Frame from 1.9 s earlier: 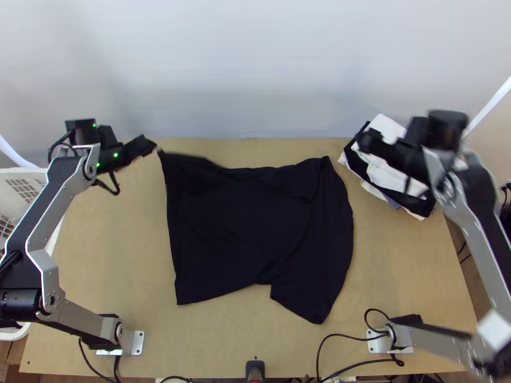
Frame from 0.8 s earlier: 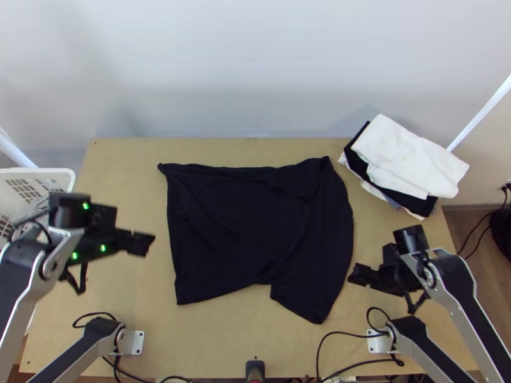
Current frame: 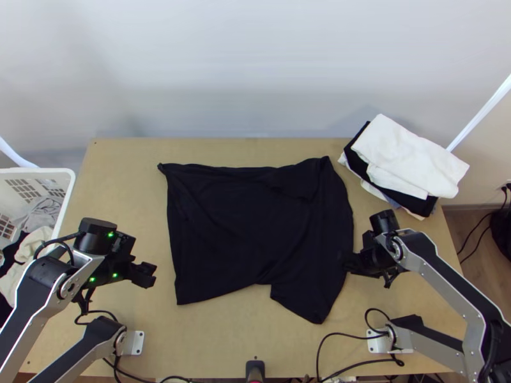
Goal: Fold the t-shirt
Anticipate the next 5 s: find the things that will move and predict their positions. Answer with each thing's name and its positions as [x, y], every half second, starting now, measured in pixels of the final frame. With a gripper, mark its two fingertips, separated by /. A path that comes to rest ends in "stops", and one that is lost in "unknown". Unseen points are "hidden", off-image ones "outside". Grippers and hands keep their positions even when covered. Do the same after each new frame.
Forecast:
dark navy t-shirt: [260, 231] [260, 231] [260, 231] [260, 230] [261, 227] [261, 214] [256, 185] [255, 128] [253, 129] [251, 217] [248, 286]
robot's left gripper: [147, 262]/[147, 262] [154, 286]/[154, 286] [173, 298]/[173, 298] [184, 296]/[184, 296] [189, 265]/[189, 265] [167, 216]/[195, 224] [133, 161]/[165, 159] [69, 87]/[107, 78] outside outside [87, 218]/[115, 216]
robot's right gripper: [345, 269]/[345, 269] [344, 265]/[344, 265] [344, 265]/[344, 265] [344, 264]/[344, 264] [344, 261]/[344, 261] [356, 218]/[356, 218] [369, 163]/[369, 163] [403, 69]/[403, 69] outside outside [384, 216]/[384, 216]

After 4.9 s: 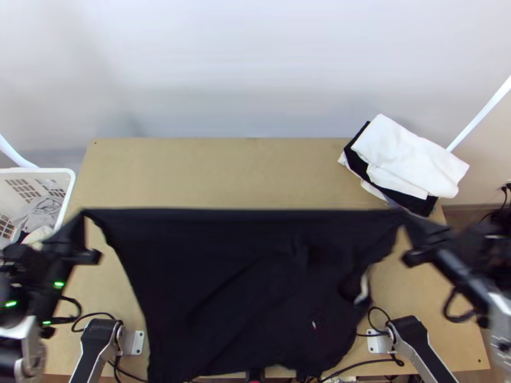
dark navy t-shirt: [248, 287] [249, 282] [251, 265] [253, 248] [253, 252] [253, 262] stops
robot's left gripper: [73, 210]/[102, 208] [108, 211]/[139, 208] [145, 193]/[149, 192] [144, 179]/[168, 171] [153, 181]/[157, 180] [154, 212]/[158, 210] [157, 234]/[157, 234] [147, 240]/[147, 240] [153, 296]/[153, 296] [152, 324]/[152, 324] [158, 333]/[158, 333]
robot's right gripper: [398, 209]/[398, 209] [360, 204]/[360, 204] [339, 182]/[339, 182] [331, 164]/[331, 164] [334, 173]/[334, 173] [336, 198]/[336, 198] [343, 220]/[343, 220] [357, 247]/[357, 247] [357, 278]/[357, 278] stops

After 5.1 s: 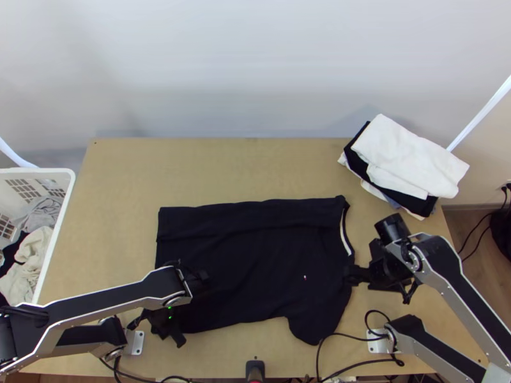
dark navy t-shirt: [253, 266] [253, 266] [254, 264] [254, 262] [253, 255] [251, 245] [250, 236] [248, 229] stops
robot's left gripper: [161, 331]/[161, 331] [162, 330]/[162, 330] [161, 330]/[161, 330] [165, 313]/[165, 313] [167, 279]/[167, 279] [161, 254]/[161, 254] [160, 228]/[160, 228] [159, 213]/[159, 213] [157, 191]/[157, 191] [148, 204]/[148, 204] [154, 226]/[154, 226]
robot's right gripper: [354, 284]/[354, 284] [348, 300]/[348, 300] [345, 298]/[345, 298] [344, 294]/[344, 294] [346, 273]/[346, 273] [348, 248]/[348, 248] [341, 214]/[341, 214] [331, 190]/[331, 190] [338, 174]/[338, 174] [346, 168]/[346, 168] [342, 169]/[342, 169]

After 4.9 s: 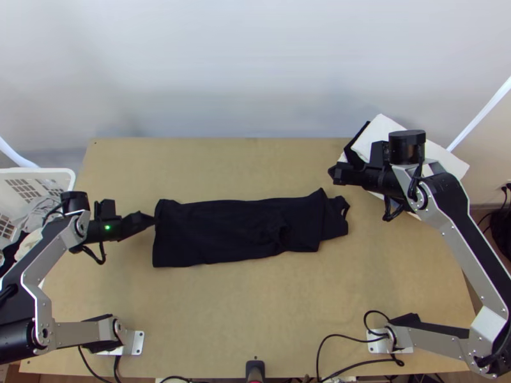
dark navy t-shirt: [248, 228] [248, 228] [239, 223] [196, 227] [220, 223] [236, 221] [243, 219] [246, 217] stops
robot's left gripper: [154, 224]/[154, 224] [173, 231]/[173, 231] [163, 221]/[163, 221] [120, 218]/[120, 218] [189, 202]/[189, 202] [236, 204]/[236, 204] [269, 204]/[269, 204] [285, 171]/[285, 171] [256, 153]/[256, 153] [201, 136]/[201, 136] [190, 140]/[190, 140]
robot's right gripper: [342, 169]/[342, 169] [342, 170]/[342, 170] [344, 169]/[344, 169] [343, 173]/[343, 173] [345, 172]/[345, 172] [358, 174]/[358, 174] [362, 186]/[362, 186] [337, 200]/[337, 200] [318, 193]/[318, 193] [300, 201]/[300, 201] [287, 206]/[287, 206]

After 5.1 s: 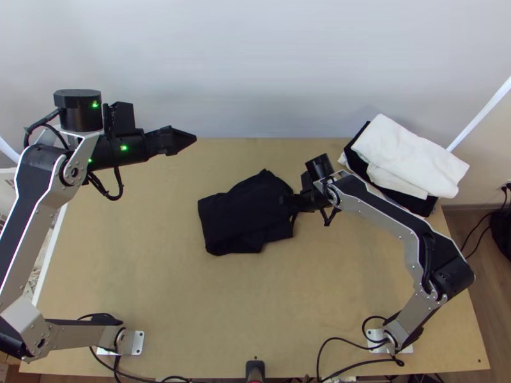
dark navy t-shirt: [249, 215] [248, 219] [252, 223] [256, 227] [257, 228] [257, 228] [257, 228] [254, 227] [316, 177] [368, 124] [390, 115]
robot's left gripper: [190, 140]/[190, 140] [187, 140]/[187, 140] [187, 142]/[187, 142] [187, 145]/[187, 145] [183, 144]/[183, 144] [183, 144]/[183, 144] [181, 144]/[181, 144] [174, 143]/[174, 143] [169, 142]/[169, 142] stops
robot's right gripper: [287, 206]/[287, 206] [294, 209]/[294, 209] [279, 254]/[304, 248] [291, 263]/[291, 263] [304, 249]/[304, 249] [300, 236]/[300, 236] [298, 239]/[298, 239] [272, 232]/[272, 232] [305, 162]/[305, 162] [375, 94]/[375, 94] [401, 89]/[401, 89]

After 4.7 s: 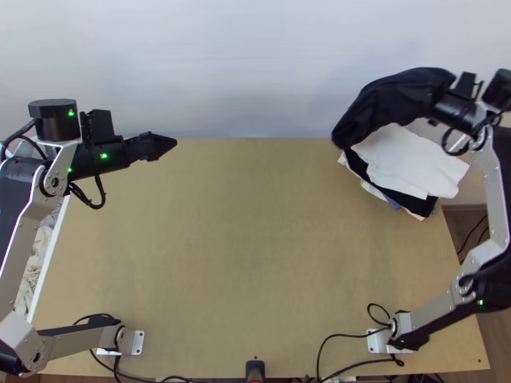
dark navy t-shirt: [388, 103] [392, 123] [396, 138] [400, 145] [405, 152] [405, 152] [405, 152] [410, 152] [412, 151] [407, 152] [407, 152]
robot's left gripper: [169, 144]/[169, 144] [169, 144]/[169, 144] [163, 142]/[163, 142] [162, 142]/[162, 142] [160, 141]/[160, 141] [159, 141]/[159, 141] [123, 126]/[123, 126] [85, 118]/[85, 118] [73, 122]/[73, 122] [64, 124]/[64, 124] [53, 125]/[53, 125]
robot's right gripper: [398, 83]/[398, 83] [402, 101]/[402, 101] [424, 138]/[424, 138] [427, 140]/[427, 140] [449, 156]/[449, 156] [504, 131]/[504, 131] [412, 119]/[412, 119] [437, 137]/[437, 137] [454, 127]/[454, 127] [411, 104]/[411, 104] [409, 109]/[409, 109]

